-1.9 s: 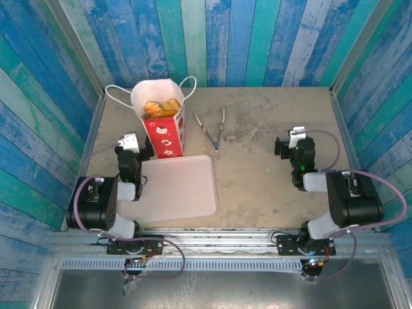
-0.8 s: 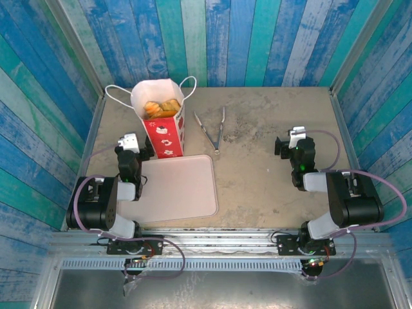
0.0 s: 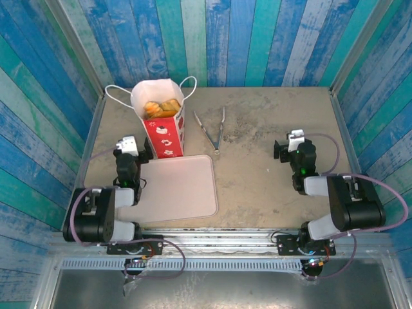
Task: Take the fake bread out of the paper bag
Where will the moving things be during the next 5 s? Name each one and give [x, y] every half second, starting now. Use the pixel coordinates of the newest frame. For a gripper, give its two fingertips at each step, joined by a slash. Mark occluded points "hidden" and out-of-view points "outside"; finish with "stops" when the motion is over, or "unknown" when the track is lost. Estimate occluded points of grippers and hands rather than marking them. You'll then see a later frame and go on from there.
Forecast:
metal kitchen tongs: [213, 131] [213, 131] [213, 131] [213, 131] [218, 130] [250, 132] [287, 138] [293, 140] [298, 142] stops
robot's left gripper: [124, 142]/[146, 139] [106, 149]/[124, 137] [131, 162]/[142, 150] [150, 167]/[163, 157] [159, 170]/[170, 163] [173, 173]/[185, 169] [170, 166]/[185, 162] [162, 160]/[180, 157] [149, 157]/[168, 152] [155, 158]/[173, 153] [178, 171]/[193, 169]
robot's right gripper: [277, 141]/[299, 138] [269, 123]/[286, 123] [222, 138]/[232, 138] [213, 138]/[223, 139] [216, 137]/[224, 137] [257, 140]/[259, 140] [303, 149]/[305, 150] [304, 151]/[310, 152] [262, 146]/[274, 147] [213, 181]/[221, 180] [210, 185]/[216, 184]

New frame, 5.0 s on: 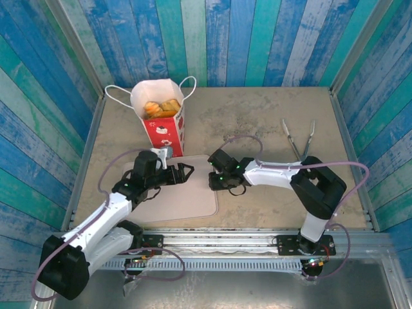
pale pink tray: [167, 189] [195, 190] [219, 187] [234, 175] [236, 150] [237, 137] stops
robot's left gripper: [178, 171]/[193, 169] [176, 171]/[192, 169] [174, 165]/[191, 163] [172, 161]/[189, 160] [167, 152]/[185, 149] [164, 143]/[184, 137] [161, 144]/[182, 139] [158, 135]/[180, 131] [139, 114]/[153, 107] [105, 105]/[113, 94] [113, 102]/[117, 92]
robot's right gripper: [210, 185]/[216, 184] [227, 187]/[227, 187] [270, 185]/[271, 184] [283, 176]/[284, 176] [277, 148]/[277, 148] [280, 137]/[280, 137] [279, 138]/[279, 138] [274, 140]/[281, 140] [259, 110]/[268, 112] [216, 95]/[224, 97] [199, 86]/[205, 91]

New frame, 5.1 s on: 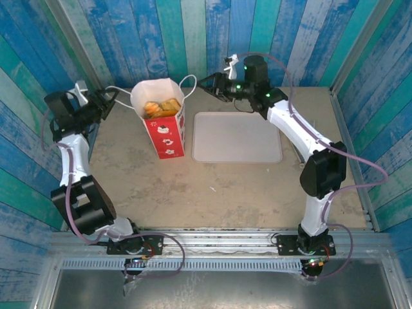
red and white paper bag: [162, 118] [162, 118] [161, 118] [152, 116] [138, 115] [145, 123] [153, 132] [155, 135] stops
orange fake croissant: [164, 114] [164, 114] [163, 114] [155, 113] [137, 110] hidden hidden hidden hidden hidden hidden
round fake bun: [152, 108] [152, 108] [151, 108] [142, 106] [124, 100] hidden hidden hidden hidden hidden hidden
golden fake pastry: [170, 106] [170, 106] [169, 106] [161, 106] [144, 106] hidden hidden hidden hidden hidden hidden
robot's left gripper: [114, 100]/[117, 91] [121, 90]/[121, 84] [121, 82]/[122, 78] [119, 75]/[119, 75] [107, 62]/[107, 62] [140, 82]/[140, 82] [162, 96]/[162, 96] [163, 106]/[163, 106] [164, 107]/[164, 107] [176, 113]/[176, 113] [188, 109]/[188, 109]
robot's right gripper: [198, 84]/[205, 89] [191, 81]/[198, 87] [188, 82]/[193, 86] [190, 84]/[190, 85] [177, 97]/[177, 97] [187, 130]/[187, 130] [200, 138]/[200, 138] [201, 146]/[201, 146] [199, 147]/[199, 147] [214, 134]/[222, 136] [272, 127]/[285, 132]

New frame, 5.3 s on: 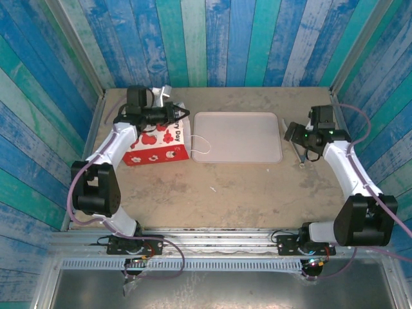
red and white paper bag: [157, 136] [157, 136] [157, 136] [157, 136] [157, 136] [157, 136] [157, 136] [157, 137] [156, 141] [154, 145] [154, 145]
metal kitchen tongs: [300, 143] [300, 143] [300, 143] [300, 143] [301, 142] [301, 142] [296, 134] [283, 127] [250, 141] [216, 154] [194, 160]
robot's left gripper: [189, 113]/[189, 113] [188, 114]/[188, 114] [188, 114]/[188, 114] [188, 114]/[188, 114] [188, 114]/[188, 114] [188, 114]/[188, 114] [186, 113]/[186, 113] [182, 114]/[182, 114] [173, 117]/[173, 117] [165, 119]/[165, 119] [163, 115]/[163, 115]
robot's right gripper: [288, 133]/[309, 142] [291, 147]/[311, 152] [290, 152]/[310, 154] [290, 149]/[309, 151] [292, 149]/[309, 151] [293, 149]/[308, 151] [292, 143]/[304, 144] [283, 129]/[294, 130] [240, 145]/[248, 143] [212, 165]/[218, 161] [196, 169]/[202, 164]

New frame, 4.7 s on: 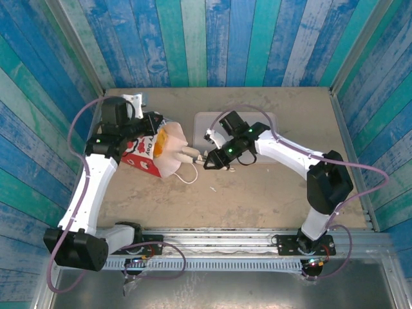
metal kitchen tongs: [203, 160] [190, 158] [182, 152] [184, 150] [192, 151] [207, 150] [246, 146] [258, 146] [260, 145] [257, 147] [251, 151]
orange fake croissant: [158, 143] [159, 141] [161, 139] [164, 139] [169, 139] [182, 138] [229, 134] [244, 134] [247, 132] hidden hidden
robot's left gripper: [162, 117]/[162, 117] [165, 114]/[165, 114] [167, 113]/[167, 113] [167, 112]/[167, 112] [167, 113]/[167, 113] [168, 111]/[168, 111] stops
robot's right gripper: [205, 167]/[211, 163] [191, 166]/[198, 161] [184, 159]/[190, 151] [185, 159]/[189, 154] [196, 158]/[200, 153] [206, 160]/[211, 156] [248, 158]/[254, 155] [260, 159]/[268, 156] [257, 158]/[264, 155] [265, 156]/[273, 152] [255, 164]/[264, 157]

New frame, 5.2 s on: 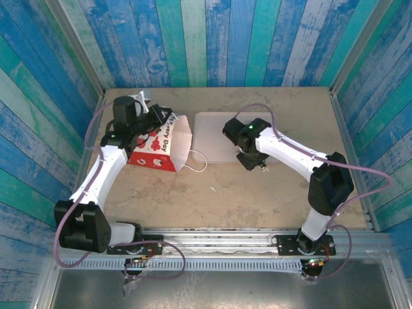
metal kitchen tongs: [250, 151] [252, 147] [254, 144] [257, 140] [252, 138] [248, 136] [243, 136] [238, 140] [249, 137] [269, 132] [274, 133]
orange fake croissant: hidden hidden hidden [247, 131] [240, 134] [233, 136] [227, 138] [228, 138] [241, 132] [263, 125] [268, 128]
robot's right gripper: [251, 165]/[260, 158] [256, 152]/[267, 148] [258, 146]/[269, 149] [252, 144]/[261, 149] [240, 145]/[249, 144] [238, 145]/[248, 139] [242, 140]/[253, 137] [239, 144]/[251, 142] [243, 142]/[253, 140] [271, 134]/[282, 135] [273, 138]/[285, 138]

